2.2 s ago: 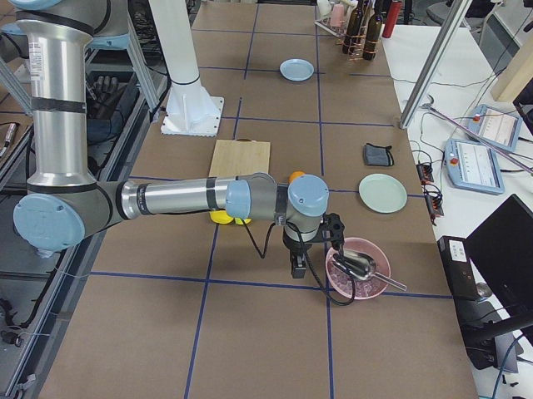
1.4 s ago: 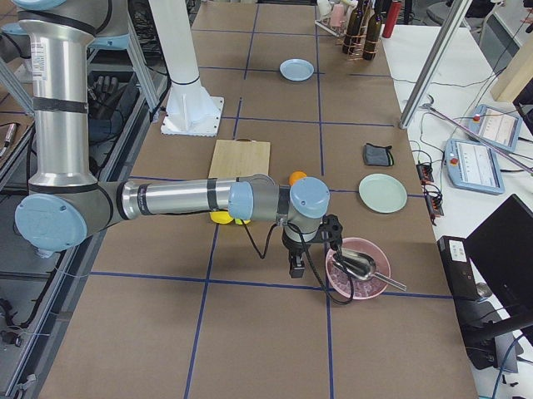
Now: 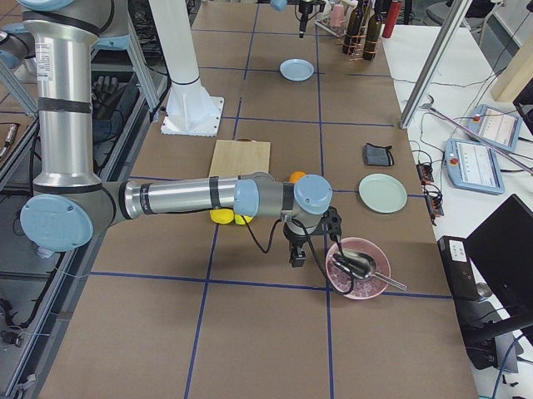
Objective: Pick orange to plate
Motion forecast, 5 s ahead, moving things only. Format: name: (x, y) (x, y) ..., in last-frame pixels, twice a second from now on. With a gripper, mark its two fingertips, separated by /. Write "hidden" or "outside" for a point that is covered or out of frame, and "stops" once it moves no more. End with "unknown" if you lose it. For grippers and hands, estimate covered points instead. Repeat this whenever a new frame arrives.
light blue plate: (297, 70) (297, 70) (296, 70) (296, 71) (296, 71) (297, 79) (298, 93) (297, 103) (296, 114) (295, 121) (295, 121)
robot's left gripper: (302, 33)/(300, 39) (300, 48)/(298, 55) (299, 55)/(297, 61) (298, 59)/(296, 64) (297, 63)/(296, 64) (300, 64)/(300, 64) (294, 87)/(294, 87) (292, 106)/(292, 106) (292, 108)/(292, 108) (292, 104)/(293, 106) (293, 94)/(295, 98)
robot's right gripper: (289, 232)/(293, 260) (288, 229)/(294, 256) (287, 230)/(293, 256) (286, 230)/(292, 256) (286, 230)/(293, 256) (286, 228)/(293, 255) (288, 227)/(295, 253) (289, 224)/(297, 250) (289, 223)/(297, 249) (293, 217)/(301, 242) (303, 184)/(309, 206)

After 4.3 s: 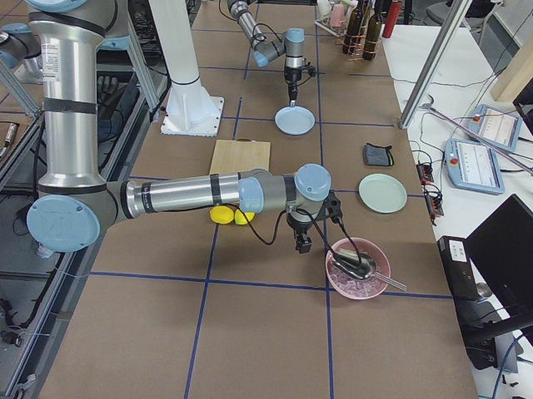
orange fruit: hidden hidden hidden (299, 180) (299, 180) (299, 180) (299, 180) (301, 171) (303, 155) (305, 120) (301, 119)
robot's left gripper: (292, 106)/(292, 108) (293, 96)/(295, 100) (293, 93)/(295, 97) (293, 93)/(295, 96) (292, 93)/(295, 96) (292, 93)/(294, 96) (291, 91)/(294, 94) (291, 91)/(293, 94) (290, 89)/(293, 92) (287, 82)/(289, 85) (287, 82)/(289, 84)
robot's right gripper: (290, 221)/(299, 247) (300, 198)/(307, 222) (304, 168)/(306, 188) (301, 163)/(303, 181) (299, 167)/(301, 185) (298, 170)/(300, 188) (298, 174)/(300, 191) (302, 174)/(303, 188) (306, 148)/(305, 163) (306, 114)/(305, 127) (301, 111)/(299, 124)

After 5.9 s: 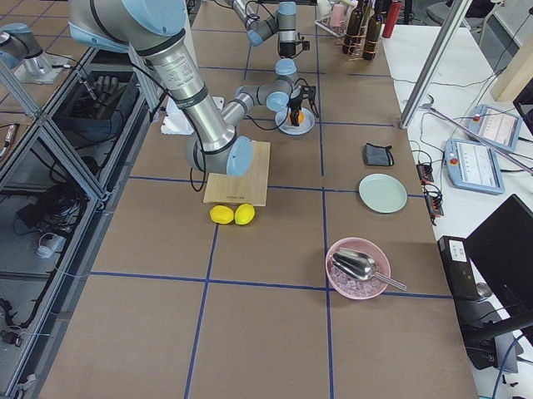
robot's left gripper: (287, 82)/(289, 84) (286, 78)/(288, 81) (288, 59)/(286, 63) (296, 30)/(291, 35) outside/(297, 3) outside outside stops
robot's right gripper: (299, 112)/(297, 126) (302, 105)/(300, 121) (307, 115)/(305, 134) (316, 157)/(318, 180) (315, 197)/(323, 221) (304, 227)/(314, 254) (300, 232)/(308, 260) (300, 235)/(304, 264) (297, 240)/(300, 269) stops

